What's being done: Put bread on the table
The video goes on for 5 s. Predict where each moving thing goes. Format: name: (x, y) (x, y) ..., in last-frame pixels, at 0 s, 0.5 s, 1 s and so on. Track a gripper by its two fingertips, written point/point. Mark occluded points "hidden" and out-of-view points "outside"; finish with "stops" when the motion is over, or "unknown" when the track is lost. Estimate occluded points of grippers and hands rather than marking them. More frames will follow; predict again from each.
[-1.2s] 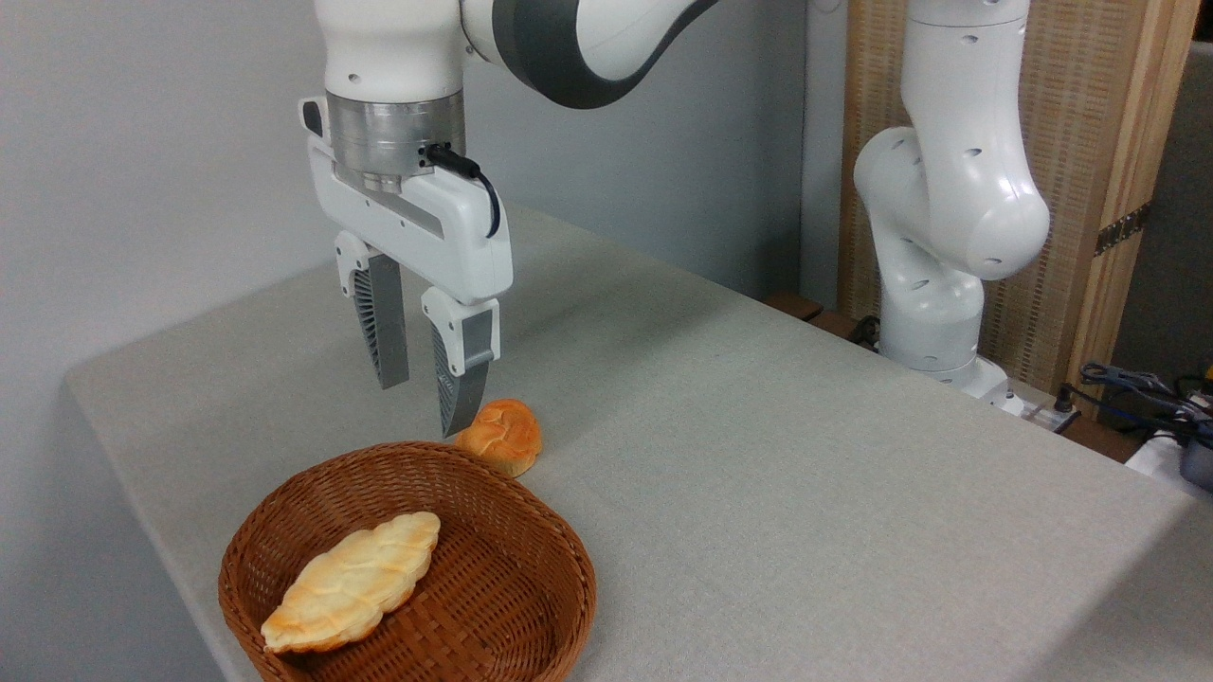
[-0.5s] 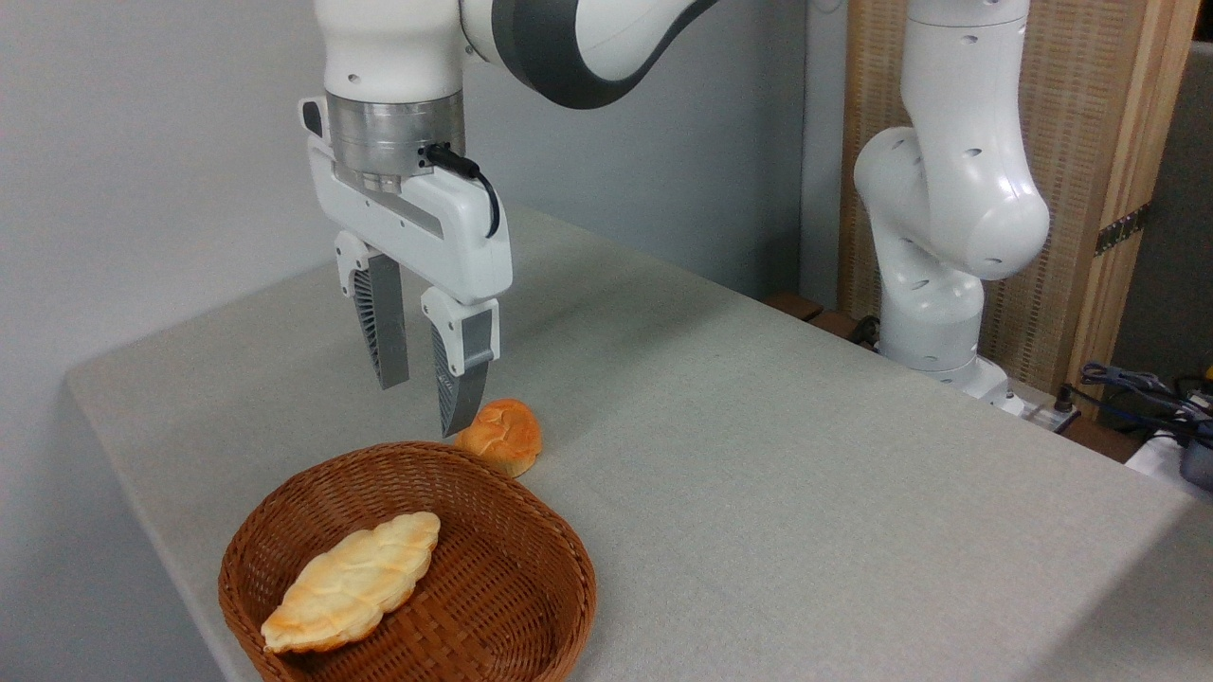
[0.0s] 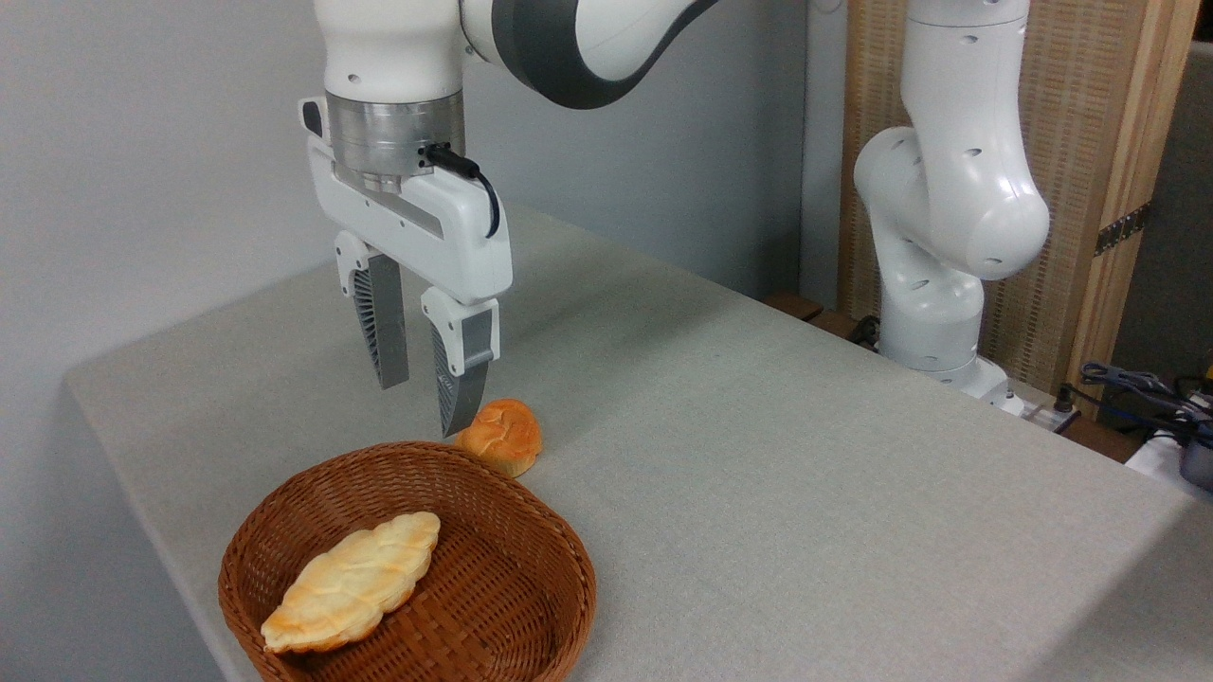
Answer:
robot gripper: (394, 385)/(455, 432) (394, 385)/(455, 432) (394, 385)/(455, 432) (394, 385)/(455, 432) (394, 385)/(455, 432) (389, 385)/(448, 433) (369, 419)/(434, 468) (344, 477)/(417, 526) (318, 534)/(401, 583) (307, 568)/(390, 617) (300, 574)/(380, 625)

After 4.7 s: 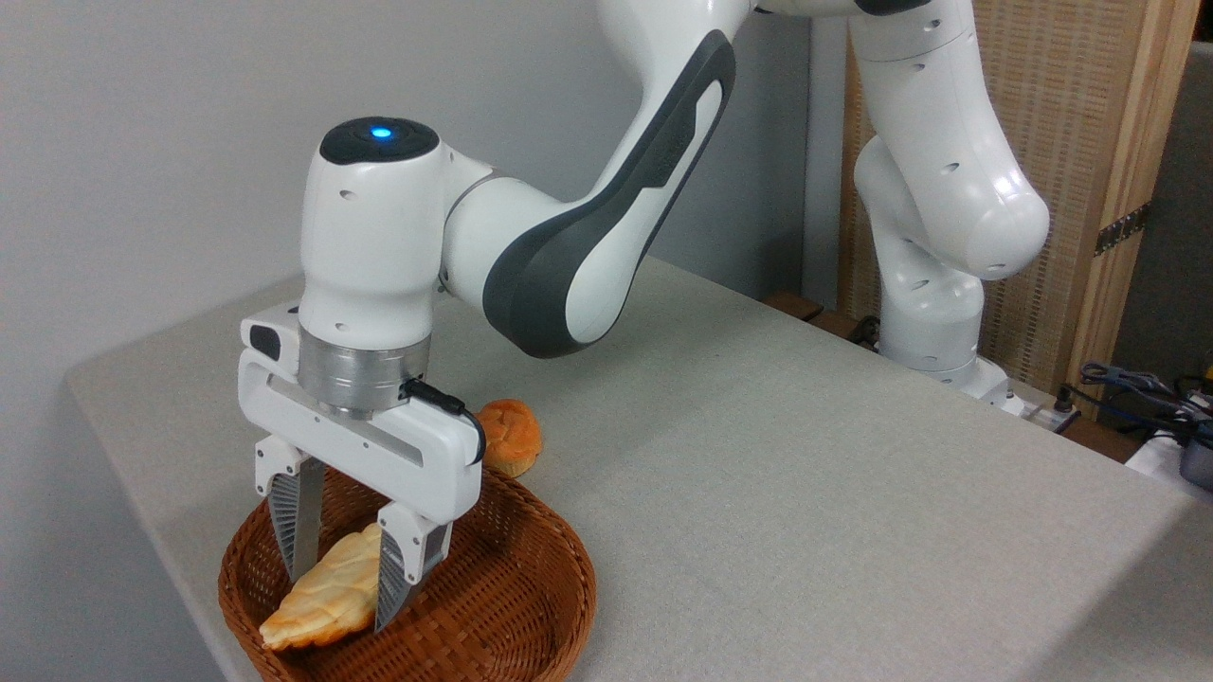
long braided bread: (349, 580) (343, 576) (340, 574) (336, 572) (321, 533) (370, 474) (478, 428) (578, 415) (599, 417) (599, 417) (598, 431)
robot gripper: (301, 578)/(385, 627) (299, 572)/(377, 623) (301, 569)/(373, 616) (310, 565)/(361, 600) (296, 523)/(348, 558) (346, 462)/(398, 496) (453, 416)/(499, 449) (555, 409)/(593, 443) (576, 415)/(614, 451) (572, 411)/(618, 455) (520, 395)/(571, 443)

